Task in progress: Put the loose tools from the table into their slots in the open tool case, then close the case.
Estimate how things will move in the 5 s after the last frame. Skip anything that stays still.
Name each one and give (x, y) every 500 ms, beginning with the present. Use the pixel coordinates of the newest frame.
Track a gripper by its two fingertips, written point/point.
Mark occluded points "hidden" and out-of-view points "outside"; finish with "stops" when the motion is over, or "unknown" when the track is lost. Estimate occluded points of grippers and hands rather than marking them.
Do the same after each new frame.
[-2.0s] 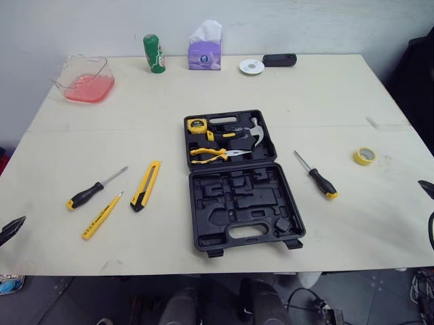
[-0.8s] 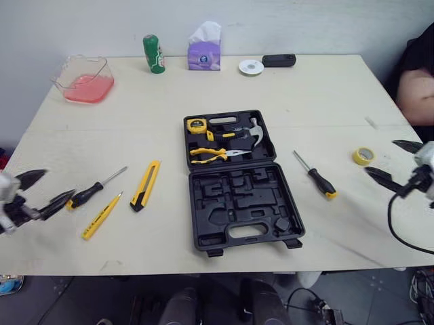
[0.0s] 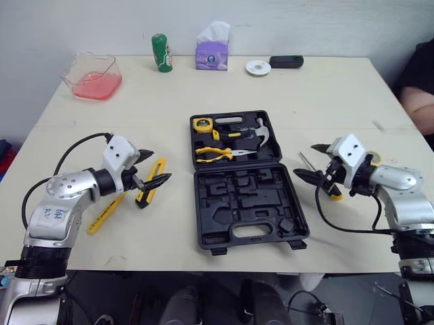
black plastic tool case: (242, 179) (242, 179) (242, 179) (243, 181) (241, 194) (243, 201) (239, 200) stops
left gripper: (154, 152)/(172, 175) (171, 164)/(176, 170) (189, 167)/(190, 170) (194, 170)/(194, 173) (192, 180)/(192, 184) (193, 188)/(192, 193) (183, 182)/(183, 186) (171, 179)/(172, 181) outside outside outside
right gripper: (293, 171)/(311, 146) (293, 162)/(297, 155) (283, 163)/(283, 160) (279, 165)/(279, 162) (279, 179)/(279, 176) (281, 187)/(281, 184) (284, 188)/(285, 185) (288, 188)/(290, 186) outside outside outside

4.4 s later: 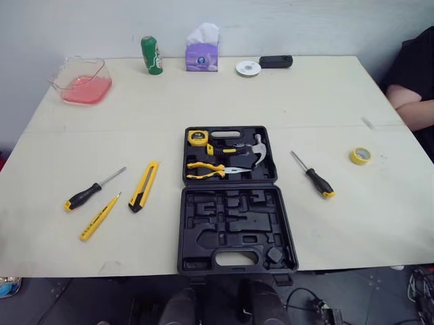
black and yellow flathead screwdriver: (93, 190) (93, 190) (93, 190) (93, 190) (93, 190) (90, 189) (115, 160) (202, 168) (227, 185) (229, 196) (229, 194)
left gripper: outside outside outside (59, 186)/(78, 208) (75, 188)/(92, 207) (81, 191)/(88, 201) (108, 162)/(112, 174) (187, 167)/(188, 181) (218, 184)/(222, 195) (221, 194)/(219, 204) (221, 189)/(219, 201)
right gripper: outside outside outside (283, 196)/(294, 156) (268, 191)/(277, 149) (266, 210)/(270, 165) (290, 201)/(298, 159) (306, 203)/(317, 164) (310, 205)/(324, 167) (308, 204)/(323, 167) (307, 209)/(323, 172)

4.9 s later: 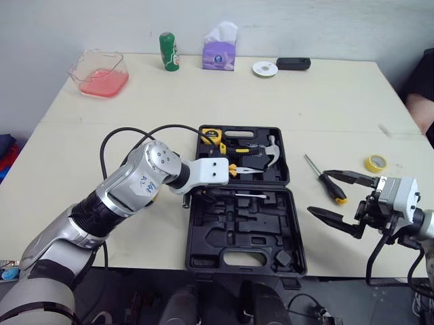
left gripper: (220, 192)/(218, 202) (223, 180)/(220, 200) (225, 168)/(221, 197) (214, 164)/(215, 188) (225, 179)/(225, 191) (234, 191)/(234, 193) (236, 192)/(235, 195) (230, 189)/(229, 193) (167, 168)/(175, 179) (66, 168)/(91, 184) (48, 186)/(78, 198)
right gripper: (307, 209)/(323, 172) (307, 210)/(323, 174) (307, 212)/(323, 176) (310, 215)/(326, 179) (310, 217)/(327, 182) (311, 218)/(328, 183) (311, 215)/(329, 181) (316, 210)/(336, 179) (355, 212)/(380, 184) (403, 213)/(433, 190) outside

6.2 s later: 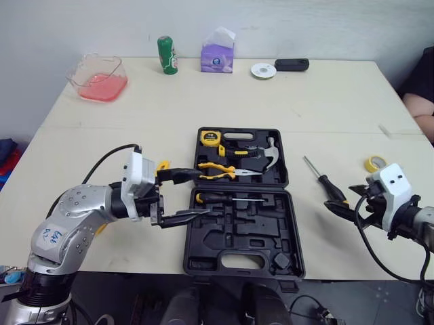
black and yellow Phillips screwdriver: (323, 181) (323, 181) (324, 182) (302, 179) (265, 196) (256, 204) (255, 204) (255, 208) stops
left gripper: (203, 173)/(210, 211) (205, 177)/(212, 216) (206, 180)/(212, 219) (198, 180)/(202, 220) (181, 187)/(183, 226) (179, 190)/(182, 228) stops
right gripper: (323, 203)/(348, 188) (321, 199)/(341, 187) (322, 195)/(335, 187) (306, 193)/(314, 179) (274, 206)/(277, 191) (259, 211)/(263, 200) (259, 210)/(262, 200) (258, 213)/(262, 203) (269, 217)/(267, 189) (267, 217)/(264, 187) (253, 212)/(253, 200)

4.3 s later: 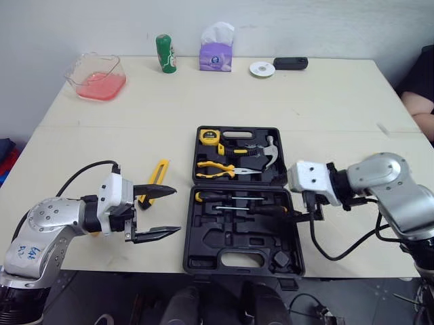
left gripper: (177, 191)/(181, 227) (178, 190)/(182, 226) (182, 190)/(186, 227) (183, 190)/(188, 227) (174, 191)/(181, 226) (122, 192)/(138, 220) (71, 194)/(95, 214) (23, 204)/(54, 216) (21, 206)/(53, 217) (63, 206)/(90, 219) (88, 212)/(111, 225)
right gripper: (275, 219)/(271, 180) (256, 213)/(255, 196) (250, 212)/(250, 205) (245, 211)/(245, 207) (250, 209)/(253, 204) (299, 204)/(311, 191) (347, 198)/(370, 179) (392, 203)/(419, 179) (374, 202)/(400, 179) (306, 206)/(321, 171) (270, 224)/(275, 177)

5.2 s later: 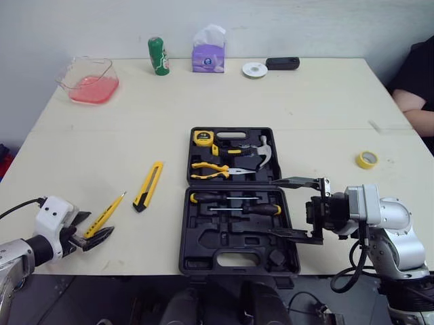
yellow voltage tester pen: (104, 215) (107, 217) (120, 194) (185, 202) (216, 216) (219, 217) stops
left gripper: (91, 213)/(114, 227) (101, 219)/(109, 225) (115, 195)/(121, 204) (180, 198)/(181, 210) (210, 209)/(209, 222) (214, 210)/(213, 222) (216, 210)/(215, 222) (223, 203)/(220, 226) (223, 205)/(221, 223) (222, 210)/(221, 218) (222, 212)/(221, 216)
right gripper: (267, 231)/(269, 182) (266, 232)/(267, 181) (279, 228)/(282, 183) (291, 226)/(299, 184) (296, 225)/(304, 184) (294, 226)/(303, 185) (293, 227)/(301, 186) (292, 230)/(301, 189) (295, 231)/(304, 192) (299, 233)/(309, 195) (302, 238)/(312, 200)

